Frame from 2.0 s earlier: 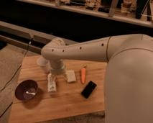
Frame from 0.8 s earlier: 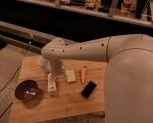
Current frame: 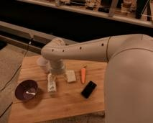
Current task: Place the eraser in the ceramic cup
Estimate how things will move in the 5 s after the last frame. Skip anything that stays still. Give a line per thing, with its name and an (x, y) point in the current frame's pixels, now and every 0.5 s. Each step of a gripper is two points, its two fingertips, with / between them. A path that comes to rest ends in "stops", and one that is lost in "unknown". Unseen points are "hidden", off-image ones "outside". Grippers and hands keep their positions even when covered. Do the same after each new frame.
robot's right gripper: (53, 81)/(68, 79) (53, 81)/(68, 79) (53, 81)/(68, 79) (63, 78)/(77, 78) (73, 76)/(86, 80) (75, 83)/(89, 87) (78, 88)/(92, 90) (80, 87)/(94, 90) (83, 88)/(96, 92) (83, 89)/(96, 93) (84, 86)/(97, 90)

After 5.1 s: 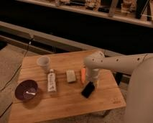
black eraser: (89, 89) (89, 89) (89, 90) (88, 88) (82, 77) (73, 69) (63, 63) (58, 58) (53, 54) (48, 53) (43, 54)
robot's right gripper: (84, 85)/(98, 89) (86, 85)/(97, 89) (91, 88)/(93, 89) (91, 85)/(92, 85) (84, 73)/(85, 74) (72, 64)/(74, 65) (62, 59)/(64, 58) (57, 54)/(58, 53) (51, 50)/(52, 49) (46, 49)/(47, 49) (42, 50)/(43, 49)

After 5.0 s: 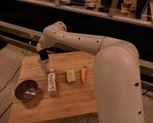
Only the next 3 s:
black eraser: (43, 54) (42, 56) (43, 59) (43, 62) stops
robot's right gripper: (42, 50)/(43, 49) (40, 51)/(41, 50) (40, 54)/(41, 53) (39, 58)/(42, 56) (35, 62)/(46, 54) (35, 60)/(48, 52) (35, 60)/(48, 52)

